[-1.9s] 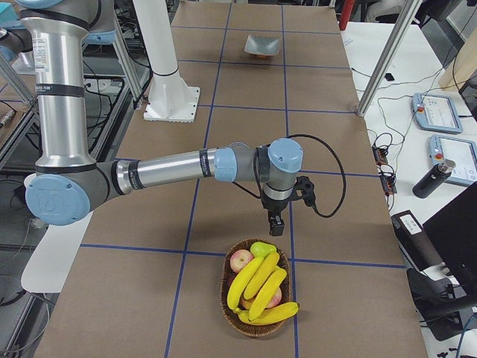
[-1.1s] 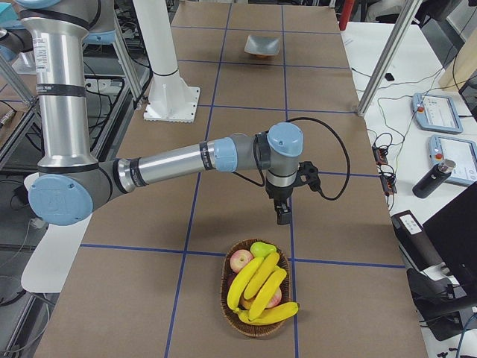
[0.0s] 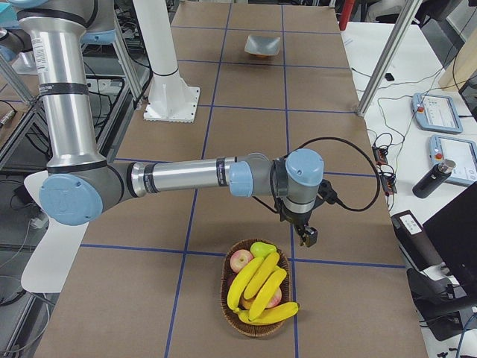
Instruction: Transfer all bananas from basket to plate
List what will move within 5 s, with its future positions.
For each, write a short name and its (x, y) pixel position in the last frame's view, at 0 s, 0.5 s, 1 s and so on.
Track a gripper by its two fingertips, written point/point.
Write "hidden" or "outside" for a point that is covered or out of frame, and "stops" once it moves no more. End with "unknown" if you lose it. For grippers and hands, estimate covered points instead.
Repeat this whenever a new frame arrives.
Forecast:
robot's right gripper: (284, 221)/(302, 243) (279, 257)/(298, 279) (272, 265)/(290, 288) (271, 268)/(287, 288) (269, 274)/(285, 292) (268, 278)/(282, 293) (273, 279)/(281, 289) (276, 277)/(284, 286) (278, 275)/(286, 284) (279, 273)/(288, 282) (281, 271)/(290, 280)

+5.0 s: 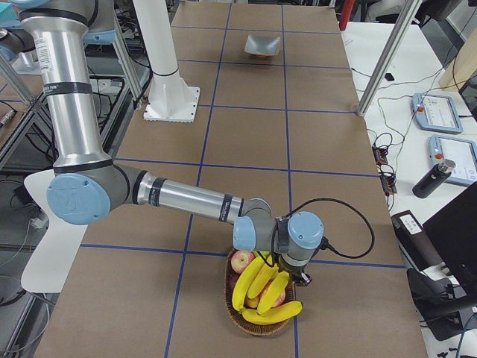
yellow banana: (274, 291) (276, 287) (285, 252) (294, 215) (303, 177) (302, 141) (300, 106) (298, 74) (296, 61) (292, 50) (285, 47)
robot's left gripper: outside outside outside outside outside outside outside (285, 8)/(279, 7) (282, 27)/(276, 22) (267, 46)/(260, 39) (263, 48)/(255, 41)
robot's right gripper: (281, 271)/(291, 280) (284, 266)/(293, 275) (296, 254)/(306, 264) (312, 217)/(319, 227) (315, 167)/(319, 177) (313, 119)/(313, 127) (309, 88)/(307, 96) (306, 67)/(304, 76) (302, 53)/(301, 62) (296, 45)/(295, 54) (288, 43)/(286, 51)

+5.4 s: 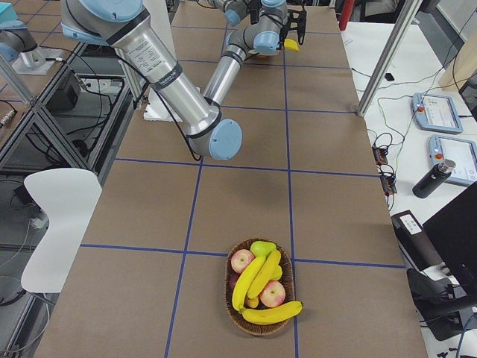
yellow banana: (279, 44) (276, 41) (275, 40) (273, 39) (271, 40) (268, 40) (265, 39) (261, 37) (259, 37) (261, 39) (263, 41)
robot's left gripper: (264, 48)/(256, 40) (265, 48)/(257, 40) (262, 50)/(255, 43) (260, 51)/(255, 47) (259, 51)/(256, 49) (258, 54)/(256, 52) (253, 51)/(252, 50) (250, 48)/(249, 48) (252, 43)/(252, 45) (255, 44)/(254, 46) (257, 43)/(256, 46)
robot's right gripper: (283, 40)/(282, 48) (280, 37)/(279, 46) (278, 36)/(277, 44) (278, 35)/(277, 43) (278, 28)/(277, 47) (288, 44)/(288, 64) (297, 87)/(299, 106) (303, 124)/(309, 142) (302, 156)/(312, 176) (296, 186)/(309, 207) (285, 216)/(300, 239)

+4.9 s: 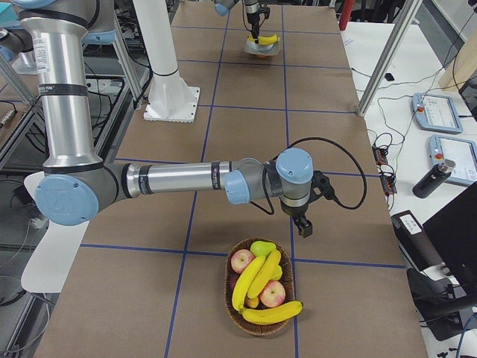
yellow banana: (265, 274) (265, 274) (265, 274) (265, 274) (265, 275) (264, 278) (265, 277) (273, 274) (283, 270) (297, 242) (313, 208)
robot's left gripper: (257, 44)/(256, 47) (262, 36)/(258, 43) (268, 27)/(264, 32) stops
robot's right gripper: (287, 210)/(302, 233) (280, 234)/(294, 258) (277, 240)/(295, 262) (271, 245)/(292, 263) (263, 257)/(284, 273) (263, 258)/(281, 272) (265, 259)/(279, 270) (273, 257)/(283, 264) (285, 254)/(296, 261) (305, 239)/(314, 249) (321, 201)/(327, 211)

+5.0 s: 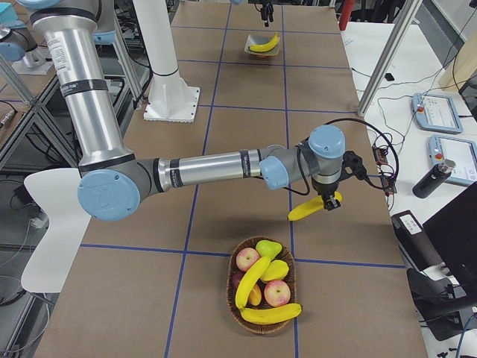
yellow banana: (314, 206) (307, 157) (300, 108) (292, 74) (281, 53) (275, 45) (274, 43) (274, 40) (273, 39) stops
robot's left gripper: (270, 26)/(266, 30) (278, 26)/(275, 29) (281, 33)/(278, 33) (272, 43)/(266, 39) (266, 45)/(260, 40) (264, 46)/(258, 40) (263, 46)/(257, 39) (262, 47)/(257, 43) (260, 48)/(257, 45) (260, 51)/(257, 49) (262, 49)/(261, 49)
robot's right gripper: (322, 196)/(327, 207) (321, 138)/(322, 147) (309, 94)/(308, 103) (295, 66)/(293, 75) (285, 48)/(283, 57) (279, 42)/(277, 51) (278, 37)/(277, 46) (278, 36)/(276, 45) (280, 33)/(278, 46) (284, 35)/(282, 55) (295, 67)/(294, 86)

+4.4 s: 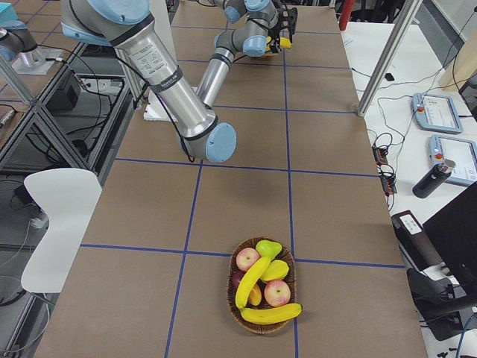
yellow banana: (273, 41) (271, 41) (268, 39) (265, 37) (264, 38) (264, 42) stops
robot's left gripper: (260, 49)/(257, 47) (261, 52)/(259, 50) (262, 45)/(261, 46) (259, 40)/(258, 41) (256, 44)/(255, 46) (257, 46)/(255, 50) (257, 44)/(255, 49) (258, 39)/(254, 44) stops
robot's right gripper: (282, 30)/(280, 50) (291, 56)/(290, 76) (300, 93)/(302, 111) (305, 123)/(312, 142) (308, 134)/(316, 153) (308, 134)/(316, 154) (310, 138)/(318, 157) (306, 176)/(319, 196) (272, 223)/(290, 243) (252, 258)/(272, 276) (249, 269)/(269, 288)

